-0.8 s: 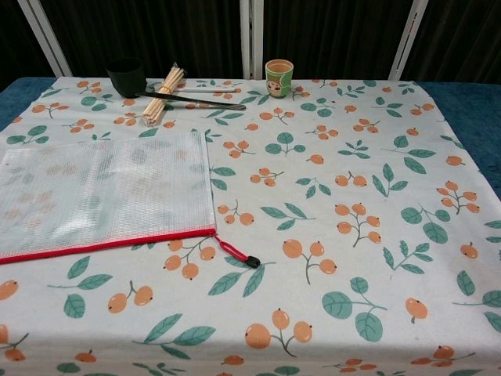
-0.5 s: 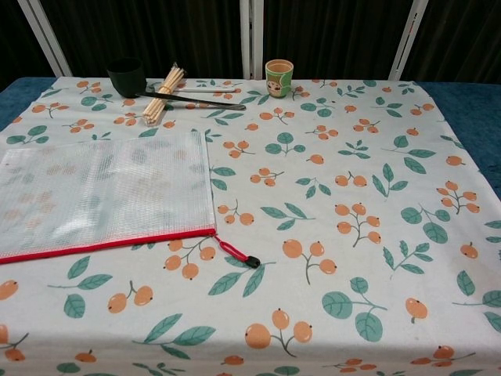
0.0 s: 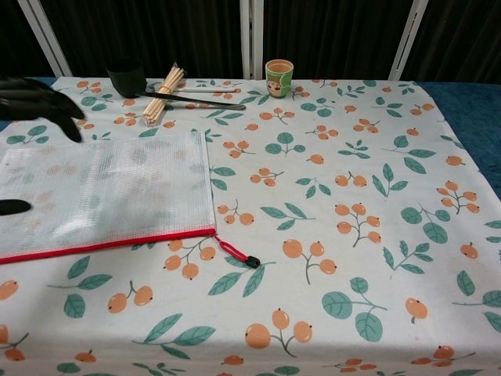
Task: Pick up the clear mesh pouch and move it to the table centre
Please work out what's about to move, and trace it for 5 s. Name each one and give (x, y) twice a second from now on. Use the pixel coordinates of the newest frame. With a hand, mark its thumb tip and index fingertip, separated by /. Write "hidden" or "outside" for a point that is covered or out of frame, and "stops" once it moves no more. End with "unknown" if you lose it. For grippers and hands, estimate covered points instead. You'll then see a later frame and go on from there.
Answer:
clear mesh pouch with red zipper: (100, 192) (100, 192) (100, 192) (100, 192) (100, 191) (94, 180) (86, 170) (81, 165) (80, 164) (86, 155) (116, 131)
left robot hand: (31, 206)/(80, 141) (149, 238)/(186, 197) (210, 253)/(233, 230) (223, 253)/(232, 242) (225, 237)/(228, 231) (175, 155)/(178, 149) (129, 106)/(129, 99) (102, 81)/(101, 74) (100, 79)/(98, 72) (87, 80)/(85, 73) (85, 95)/(84, 87)
right robot hand: outside outside outside outside outside outside outside (187, 113)/(141, 75) (136, 114)/(111, 74) (115, 87)/(103, 59) (123, 44)/(123, 32)

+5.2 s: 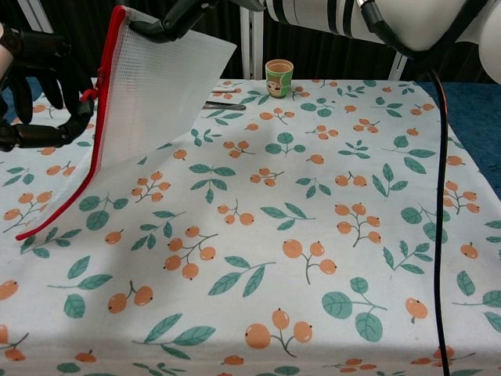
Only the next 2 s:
clear mesh pouch with red zipper: (133, 120) (160, 82) (202, 99) (219, 131) (221, 170)
left robot hand: (89, 105)/(88, 96) (93, 164)/(95, 155) (73, 194)/(75, 187) (60, 202)/(61, 147) outside
right robot hand: (131, 26)/(136, 19) (179, 0)/(185, 0) (216, 0)/(223, 0) (235, 39)/(234, 30) (312, 173)/(276, 145)

